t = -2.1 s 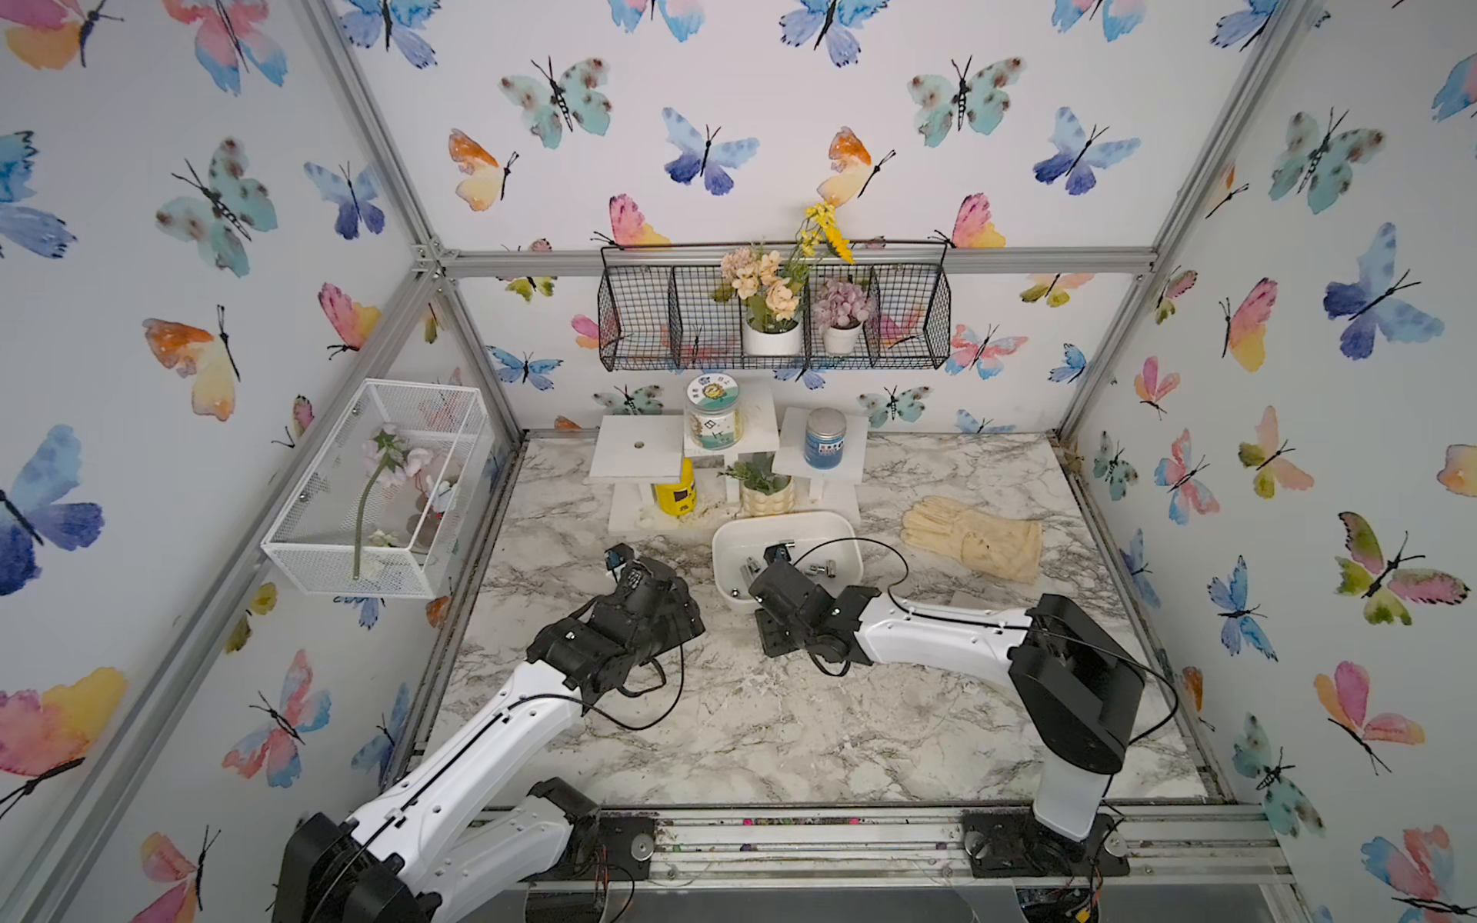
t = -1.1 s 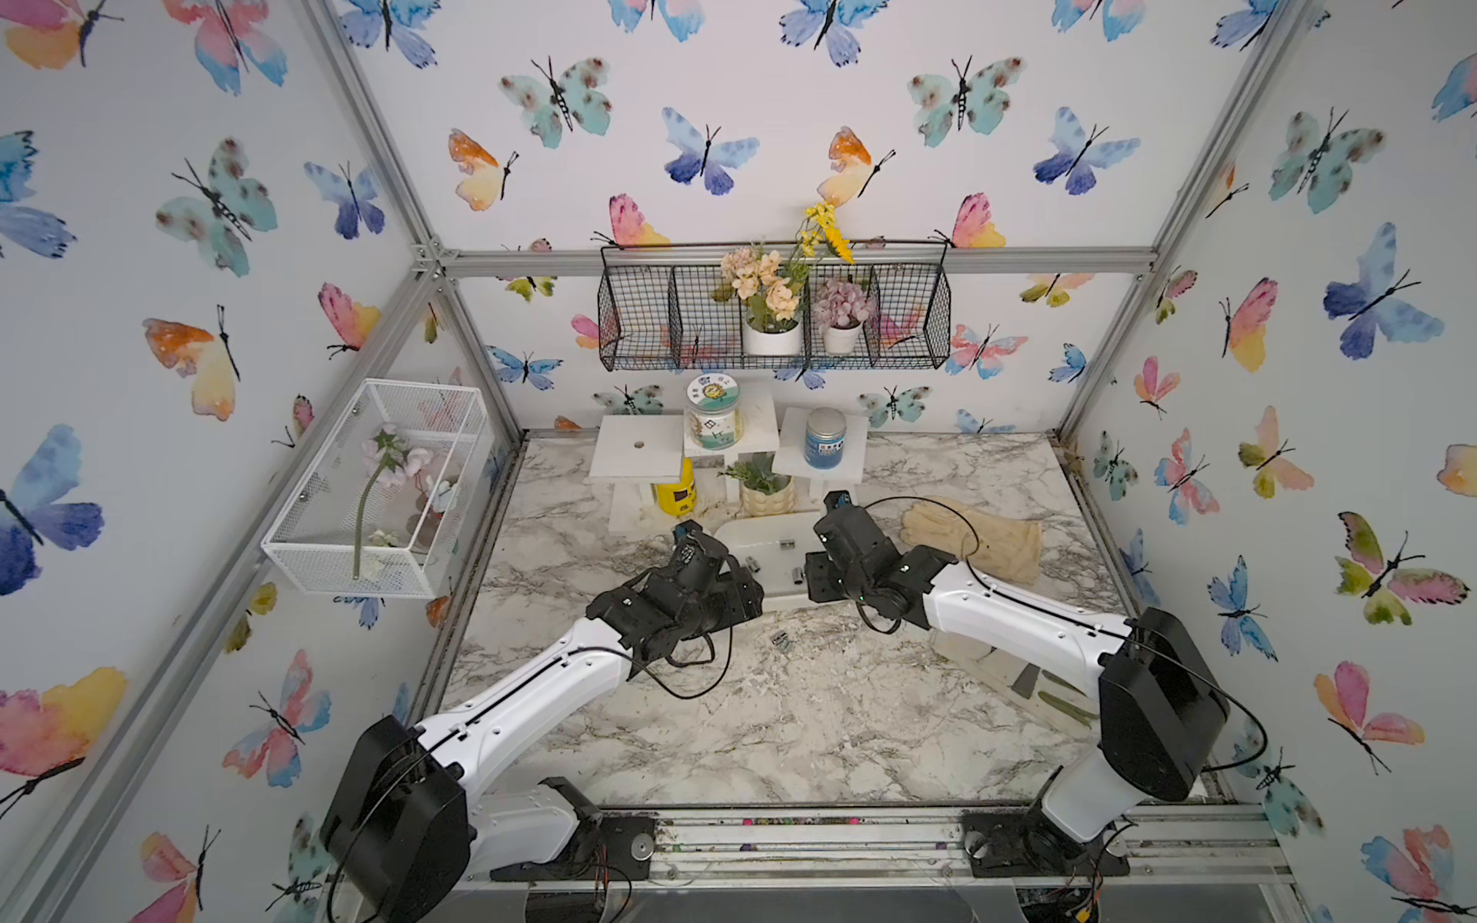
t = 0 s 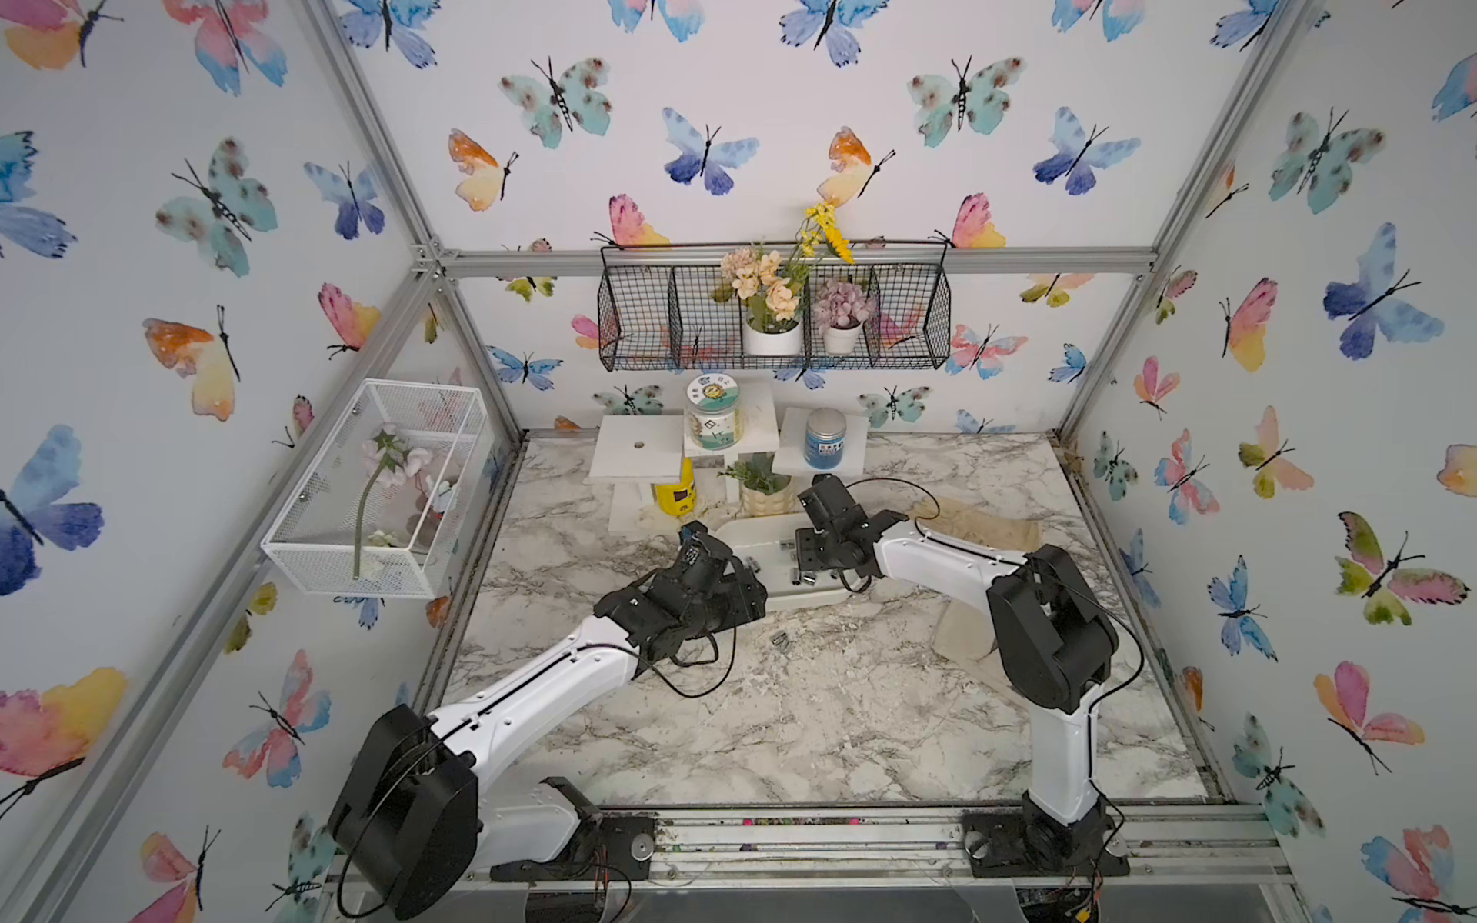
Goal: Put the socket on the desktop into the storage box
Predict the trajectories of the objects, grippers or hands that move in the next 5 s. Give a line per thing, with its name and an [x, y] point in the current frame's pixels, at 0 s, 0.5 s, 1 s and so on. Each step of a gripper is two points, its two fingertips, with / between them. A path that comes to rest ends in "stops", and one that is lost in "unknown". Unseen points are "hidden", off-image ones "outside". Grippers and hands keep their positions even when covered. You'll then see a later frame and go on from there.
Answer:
left gripper: [750, 602]/[764, 614] [743, 611]/[757, 623] [738, 614]/[752, 625] [741, 615]/[754, 626] [743, 616]/[757, 627] [741, 623]/[755, 637] [709, 635]/[722, 646] stops
right gripper: [801, 581]/[798, 572] [803, 581]/[798, 565] [819, 581]/[815, 563] [826, 597]/[821, 579] [832, 613]/[827, 594] [819, 641]/[810, 623] [789, 669]/[778, 651] [785, 662]/[773, 644] stops

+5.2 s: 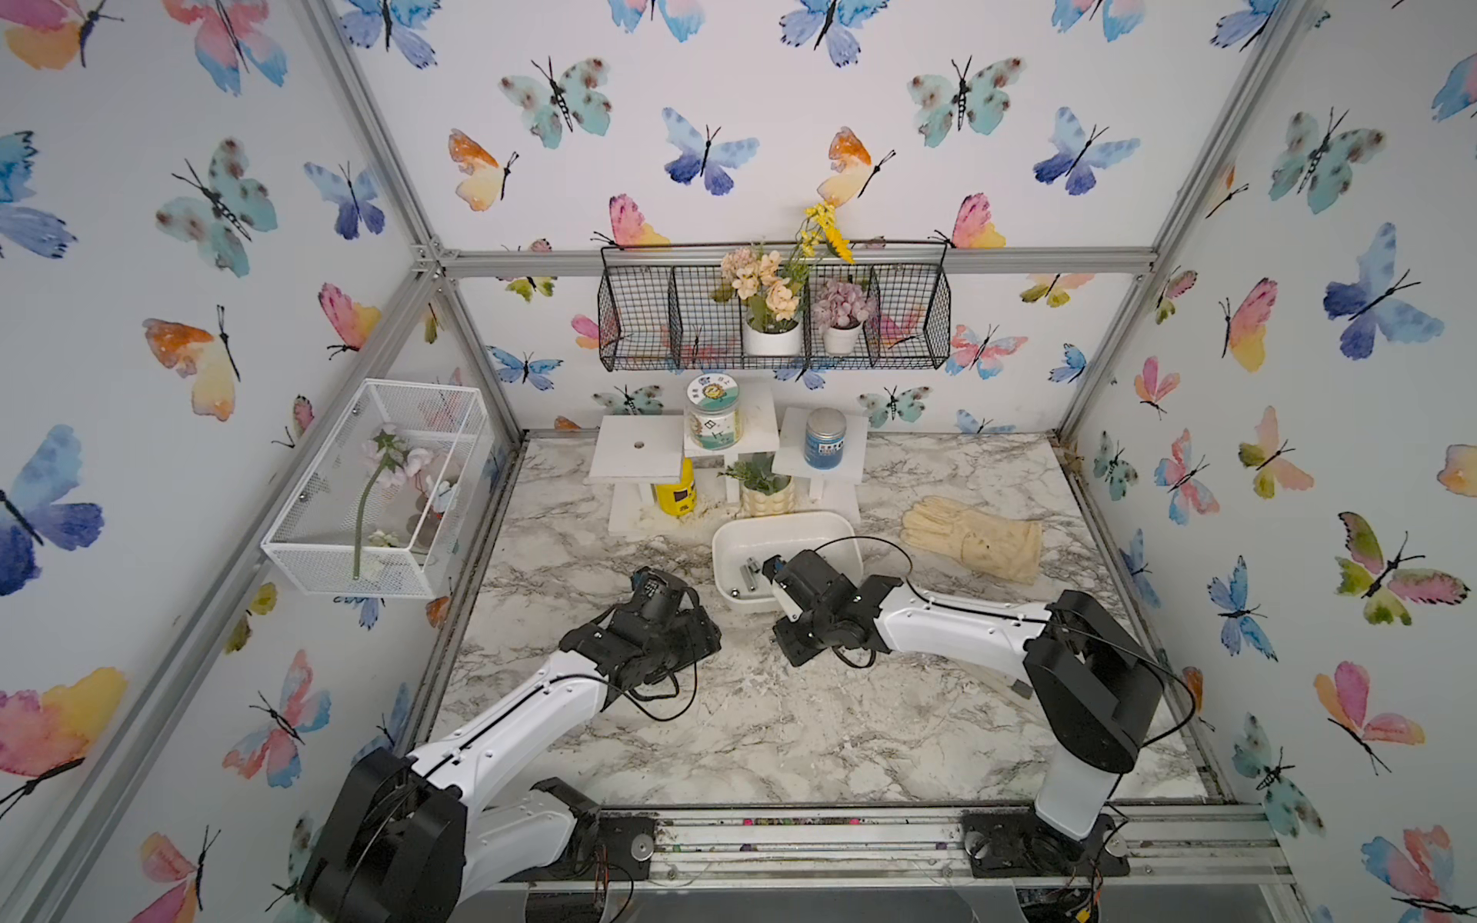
right gripper: [789, 653]/[785, 644] [788, 609]/[783, 600] [801, 580]/[796, 571] [813, 581]/[804, 572] [816, 585]/[803, 573] [822, 599]/[811, 585] [817, 620]/[808, 604] [787, 651]/[779, 635] stops

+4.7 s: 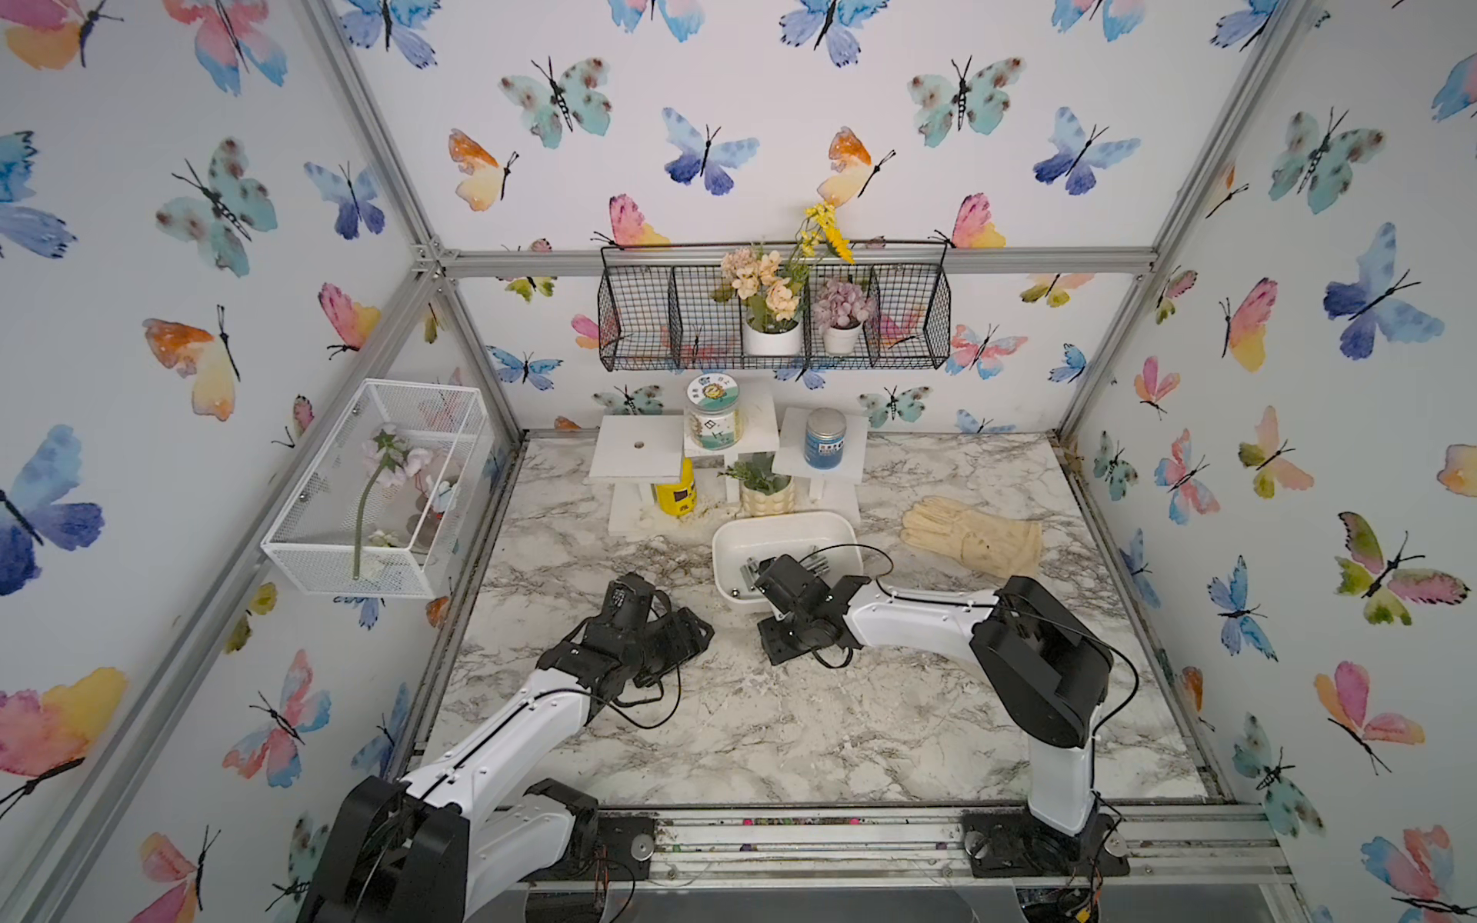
left gripper: [697, 630]/[709, 644] [697, 632]/[709, 646] [707, 627]/[718, 641] [727, 616]/[739, 630] [748, 605]/[759, 618] [746, 607]/[755, 620] [739, 611]/[749, 625] [731, 615]/[742, 629] [710, 621]/[725, 630] [688, 628]/[706, 630] [682, 636]/[702, 632]
right gripper: [780, 646]/[771, 630] [778, 641]/[773, 632] [785, 627]/[781, 618] [801, 598]/[796, 588] [817, 568]/[812, 558] [819, 570]/[812, 562] [821, 572]/[808, 561] [828, 570]/[818, 555] [812, 601]/[800, 583] [794, 637]/[778, 616] [778, 672]/[755, 651]

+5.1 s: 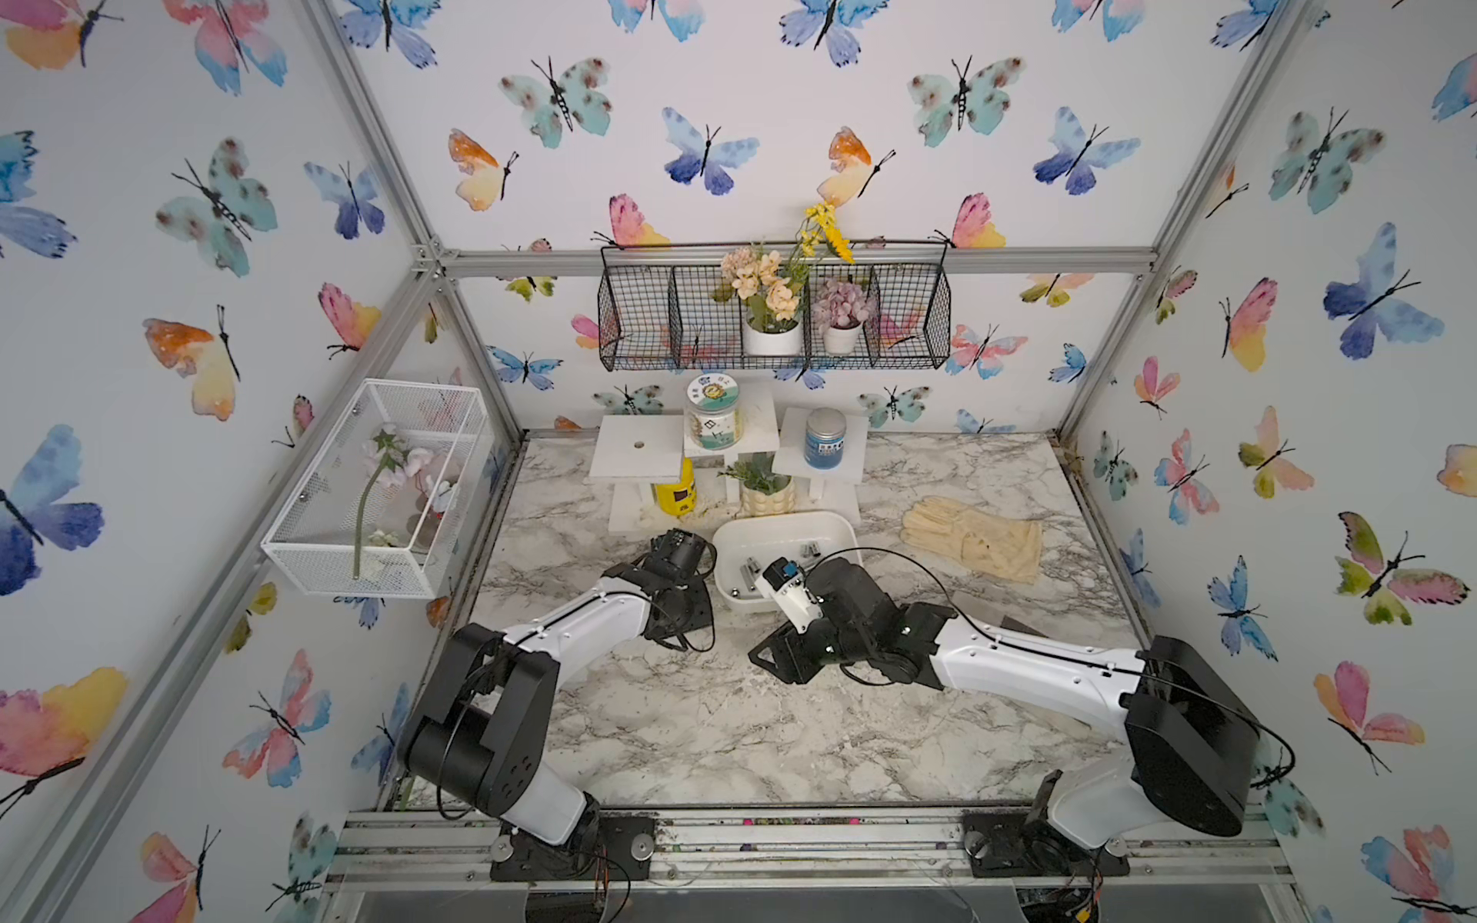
small silver socket: [690, 644] [690, 644] [690, 644] [690, 644] [690, 644] hidden hidden [738, 593] [735, 593] hidden [734, 593]
left gripper: [681, 637]/[702, 632] [681, 639]/[702, 636] [681, 643]/[702, 639] [684, 644]/[699, 641] [685, 644]/[695, 641] [687, 622]/[697, 619] [723, 590]/[732, 588] [733, 591]/[743, 589] [728, 595]/[747, 591] [728, 592]/[748, 595] [694, 584]/[716, 593]
right gripper: [775, 676]/[752, 655] [777, 678]/[754, 657] [778, 678]/[755, 658] [778, 679]/[755, 658] [780, 680]/[757, 660] [782, 675]/[759, 653] [812, 639]/[793, 614] [830, 635]/[812, 608] [833, 637]/[815, 609] [832, 616]/[819, 587] [857, 585]/[861, 560]

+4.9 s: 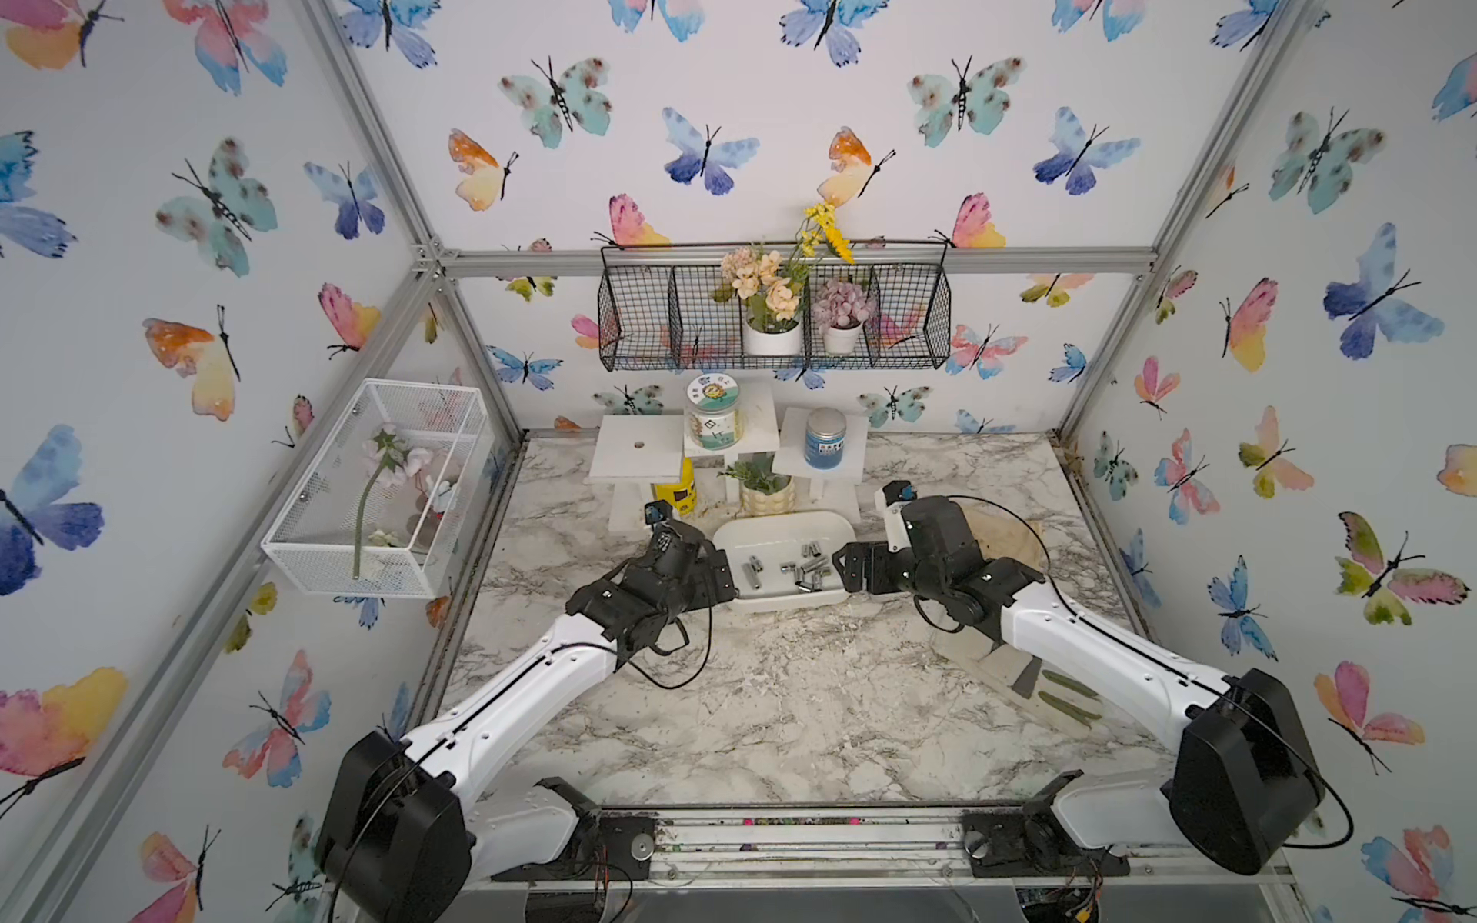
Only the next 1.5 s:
left gripper: [715, 584]/[732, 595] [609, 582]/[652, 582] [544, 584]/[606, 573] [545, 583]/[610, 567]
right gripper: [842, 588]/[833, 558] [916, 570]/[970, 564] [967, 558]/[1051, 568] [977, 558]/[1046, 569]

